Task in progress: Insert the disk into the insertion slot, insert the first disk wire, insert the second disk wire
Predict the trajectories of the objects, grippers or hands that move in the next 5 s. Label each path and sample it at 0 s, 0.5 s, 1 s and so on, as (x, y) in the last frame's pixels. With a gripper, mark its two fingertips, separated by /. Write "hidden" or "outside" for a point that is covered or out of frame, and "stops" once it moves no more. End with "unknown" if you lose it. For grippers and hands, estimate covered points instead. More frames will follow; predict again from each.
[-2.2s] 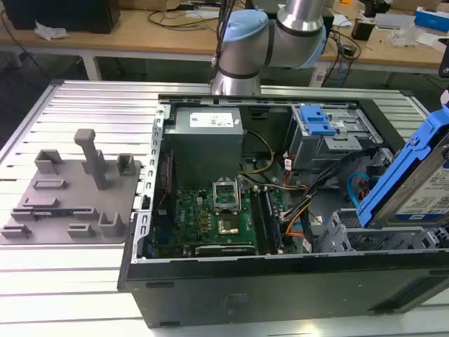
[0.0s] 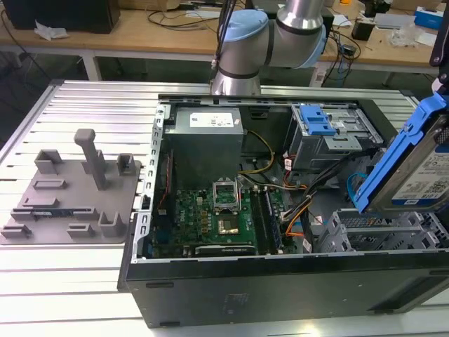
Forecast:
hard drive in blue caddy: (420, 159) (416, 154) (413, 152) (411, 153) (410, 156) (409, 158) (408, 161) (406, 163) (405, 164) (404, 166) (403, 169)
gripper: (430, 121)/(447, 139) (423, 113)/(439, 130) (421, 115)/(437, 132) (419, 118)/(435, 135) (417, 121)/(433, 138) (415, 125)/(430, 142) (413, 128)/(428, 145) (412, 129)/(426, 147) (411, 131)/(425, 148) (409, 133)/(423, 150) (407, 136)/(421, 153)

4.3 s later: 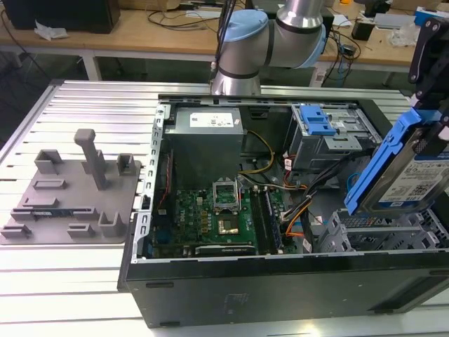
hard drive in blue caddy: (405, 165) (403, 168) (402, 171) (400, 173) (399, 176) (398, 178) (397, 181) (396, 183) (397, 181) (399, 179) (401, 177)
gripper: (410, 132)/(424, 149) (408, 134)/(422, 152) (406, 138)/(420, 155) (404, 140)/(418, 157) (402, 143)/(415, 161) (400, 147)/(413, 164) (399, 149)/(412, 167) (397, 152)/(409, 169) (399, 149)/(412, 166) (402, 144)/(416, 162) (405, 144)/(419, 161)

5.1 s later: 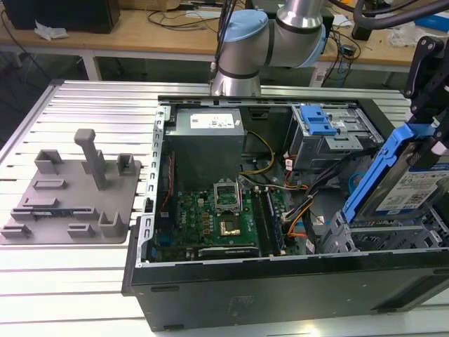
hard drive in blue caddy: (401, 177) (400, 180) (398, 182) (397, 185) (392, 192) (389, 199) (385, 206) (380, 216) (374, 227) (368, 238) (366, 243)
gripper: (405, 144)/(418, 161) (406, 144)/(419, 162) (403, 149)/(417, 166) (399, 154)/(412, 172) (395, 163)/(407, 180) (392, 170)/(404, 187) (389, 177)/(401, 195) stops

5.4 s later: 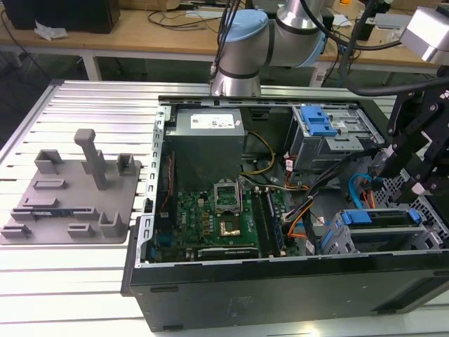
gripper: (387, 175)/(402, 198) (384, 163)/(398, 183) (398, 164)/(414, 182) (393, 158)/(410, 173) (389, 151)/(406, 163) (392, 149)/(410, 159) (403, 150)/(421, 159) (402, 152)/(419, 160) (399, 153)/(415, 162) (390, 147)/(404, 154) (383, 142)/(396, 148)

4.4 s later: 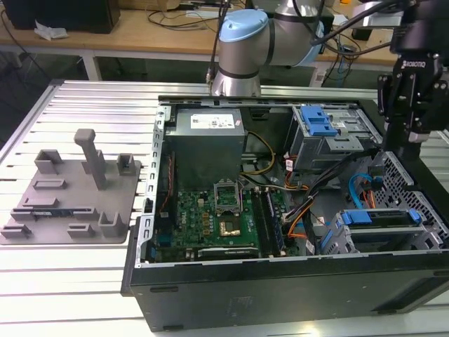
gripper: (392, 148)/(407, 156) (383, 143)/(397, 149) (379, 142)/(392, 148) (378, 144)/(390, 150) (378, 147)/(389, 153) (374, 155)/(384, 161) (373, 159)/(383, 165) (375, 161)/(385, 167) (376, 162)/(386, 167) (375, 162)/(386, 167) (374, 160)/(385, 164)

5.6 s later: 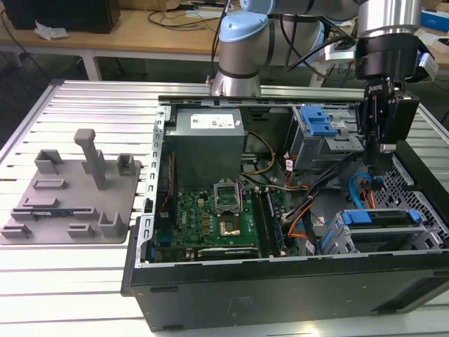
multicolored power cable with black connector: (372, 185) (372, 185) (372, 185) (372, 185) (372, 185) (372, 186) (373, 186) (374, 187) (374, 188) (373, 188) (379, 193)
gripper: (374, 164)/(384, 168) (375, 165)/(383, 168) (375, 165)/(382, 168) (376, 166)/(381, 169) (376, 167)/(380, 169) (377, 168)/(379, 168) (378, 166)/(380, 166) (381, 168)/(383, 169) (377, 168)/(379, 170) (380, 169)/(382, 171) (391, 178)/(393, 180)

